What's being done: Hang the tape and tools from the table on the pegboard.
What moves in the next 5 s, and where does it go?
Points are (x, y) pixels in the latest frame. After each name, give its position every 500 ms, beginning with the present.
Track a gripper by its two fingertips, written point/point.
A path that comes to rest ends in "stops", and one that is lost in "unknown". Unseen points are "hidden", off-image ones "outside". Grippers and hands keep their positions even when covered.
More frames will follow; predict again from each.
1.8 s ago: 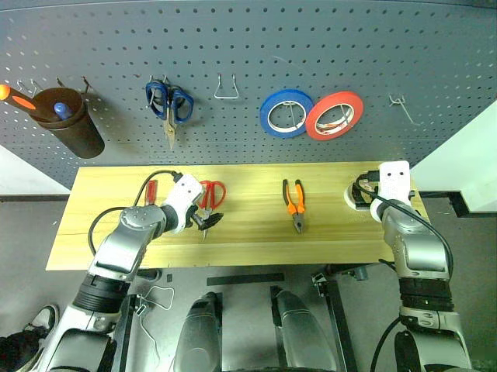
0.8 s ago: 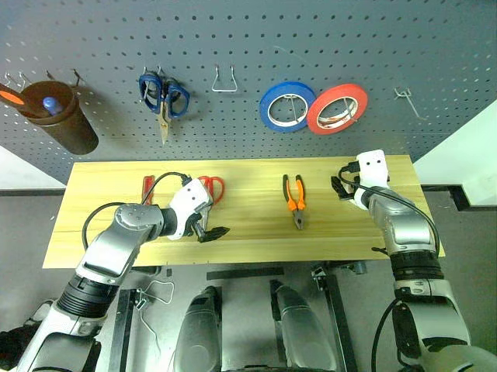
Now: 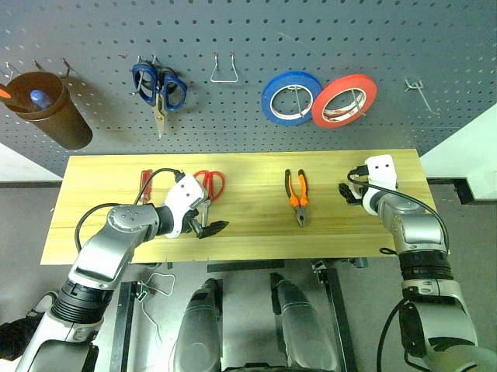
white tape roll: (366, 184) (368, 183) (372, 183) (390, 190) (442, 199) (480, 153) (466, 115) (434, 106) (418, 101) (420, 103) (426, 116)
left gripper: (230, 222)/(203, 198) (227, 222)/(199, 197) (227, 211)/(203, 184) (232, 198)/(210, 170) (243, 182)/(222, 153) (250, 164)/(227, 133) (251, 157)/(228, 126) (250, 157)/(226, 125) (246, 155)/(221, 123) (245, 155)/(218, 124) (244, 163)/(217, 132)
right gripper: (339, 184)/(371, 175) (340, 187)/(372, 178) (349, 188)/(367, 182) (372, 194)/(379, 190) (420, 200)/(426, 196) (453, 151)/(460, 149) (439, 113)/(446, 111) (409, 103)/(417, 102) (388, 102)/(402, 102) (371, 114)/(402, 110) (365, 147)/(399, 138)

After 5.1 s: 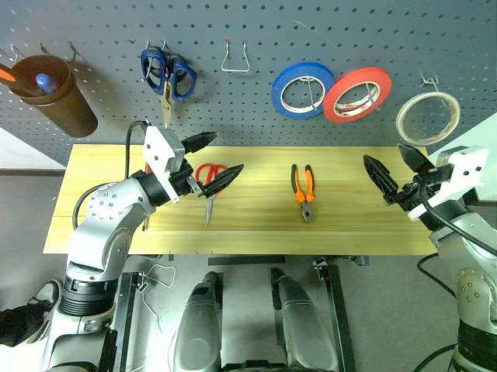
white tape roll: (427, 119) (426, 107) (431, 99) (429, 97) (421, 96) (429, 94) (431, 91) (430, 91) (429, 90) (426, 88) (429, 88)
orange and black pliers: (304, 192) (304, 192) (301, 191) (301, 191) (300, 191) (301, 189) (301, 188) (298, 187) (296, 185) (297, 182) (304, 173)
left gripper: (244, 165)/(217, 134) (245, 165)/(218, 135) (238, 186)/(214, 157) (237, 209)/(214, 181) (235, 227)/(214, 200) (235, 227)/(214, 200) (237, 226)/(214, 198) (236, 224)/(213, 196) (235, 222)/(213, 194) (235, 216)/(212, 189) (240, 194)/(216, 166)
right gripper: (364, 155)/(398, 144) (353, 169)/(387, 158) (321, 182)/(353, 172) (290, 182)/(322, 170) (267, 181)/(297, 168) (276, 179)/(304, 170) (282, 184)/(306, 177) (285, 186)/(304, 180) (288, 189)/(302, 184) (292, 191)/(304, 185) (297, 186)/(314, 178)

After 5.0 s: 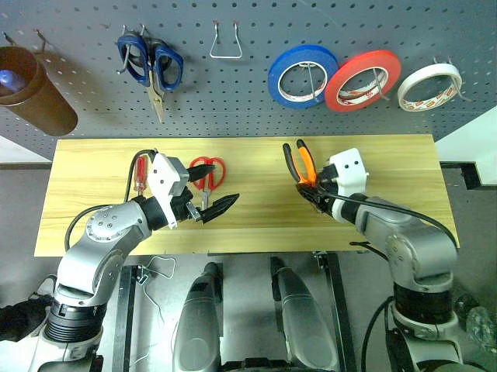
white tape roll: (429, 88) (429, 89) (426, 89) (425, 90) (426, 89) (425, 89) (423, 89) (423, 90) (417, 89) (414, 88) (423, 91)
orange and black pliers: (304, 173) (304, 132) (303, 35) (274, 19) (253, 2) (257, 2) (269, 2) (224, 21) (204, 28) (208, 27) (213, 21)
left gripper: (240, 194)/(216, 166) (235, 176)/(208, 148) (228, 161)/(197, 135) (223, 145)/(188, 121) (218, 134)/(179, 112) (217, 137)/(179, 116) (217, 131)/(175, 111) (218, 131)/(177, 112) (219, 131)/(178, 113) (221, 133)/(179, 113) (223, 135)/(181, 116)
right gripper: (297, 186)/(314, 178) (294, 156)/(318, 141) (282, 45)/(320, 29) (253, 27)/(288, 16) (230, 5)/(264, 0) (235, 0)/(267, 0) (245, 0)/(278, 0) (205, 24)/(236, 24) (187, 31)/(217, 33) (189, 28)/(221, 29) (194, 23)/(228, 22)

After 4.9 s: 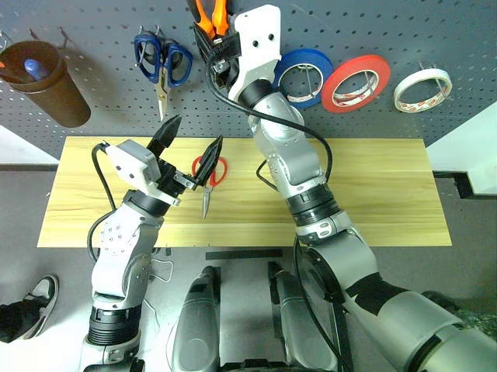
orange and black pliers: (213, 22) (215, 17) (220, 4) hidden (222, 2) (221, 5) (217, 9) (215, 17) (214, 26) (222, 26) (234, 26)
left gripper: (223, 135)/(181, 115) (224, 136)/(182, 116) (224, 137)/(183, 116) (224, 136)/(182, 115) (224, 134)/(182, 114) (223, 136)/(180, 114) (221, 136)/(178, 115) (220, 136)/(177, 116) (219, 137)/(176, 118) (221, 128)/(178, 105) (222, 123)/(180, 100)
right gripper: (194, 24)/(227, 23) (194, 19)/(231, 16) (196, 0)/(235, 0) (196, 0)/(237, 0) (199, 0)/(237, 0) (200, 0)/(235, 0) (198, 6)/(233, 5) (189, 12)/(234, 5) (179, 18)/(235, 5) (197, 22)/(249, 5) (216, 31)/(264, 10)

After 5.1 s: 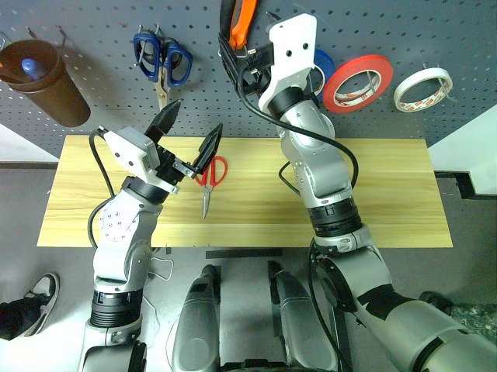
white tape roll: (422, 90) (426, 92) (422, 94) (407, 109) (390, 119) (384, 119) (383, 117) (384, 115) (388, 112) (390, 112) (392, 112)
orange and black pliers: (237, 26) (248, 29) (248, 33) (250, 54) (244, 69) (240, 73) (239, 71) (239, 68) (240, 63) stops
red-handled scissors: (209, 179) (210, 179) (210, 180) (212, 189) (211, 197) (209, 200) (208, 199) (207, 198) (207, 195) (205, 194) (199, 196)
left gripper: (222, 122)/(181, 100) (223, 118)/(181, 95) (226, 117)/(185, 93) (233, 133)/(196, 105) (232, 181)/(203, 166) (223, 200)/(189, 194) (217, 204)/(180, 200) (211, 206)/(175, 204) (211, 206)/(177, 204) (203, 206)/(196, 205) (198, 208)/(193, 207)
right gripper: (219, 33)/(267, 12) (234, 51)/(280, 29) (245, 62)/(291, 39) (263, 81)/(307, 59) (293, 81)/(340, 64) (288, 97)/(332, 80) (266, 146)/(302, 125) (243, 202)/(269, 176) (242, 202)/(270, 177) (244, 201)/(272, 175) (245, 197)/(274, 172)

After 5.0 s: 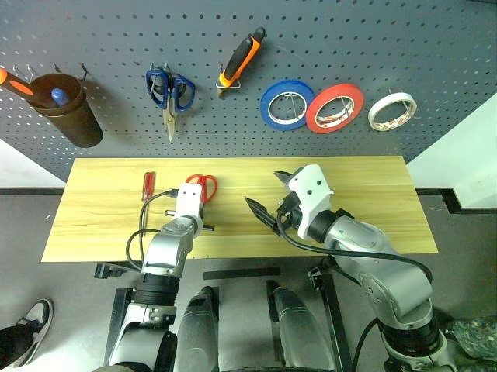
red-handled scissors: (199, 196) (217, 190) (225, 167) (190, 132) (157, 109) (156, 105) (156, 102) (158, 101) (172, 98) (163, 102) (164, 104)
left gripper: (198, 208)/(193, 207) (212, 203)/(207, 202) (217, 184)/(213, 182) (184, 154)/(179, 153) (153, 136)/(148, 135) (153, 131)/(148, 130) (153, 126)/(148, 126) (155, 125)/(149, 124) (170, 119)/(164, 118) (185, 136)/(151, 126) (169, 181)/(132, 174)
right gripper: (245, 197)/(274, 172) (248, 197)/(276, 171) (252, 192)/(281, 167) (253, 192)/(283, 167) (256, 194)/(286, 169) (253, 185)/(285, 159) (250, 177)/(283, 150) (251, 176)/(283, 149) (250, 175)/(283, 147) stops

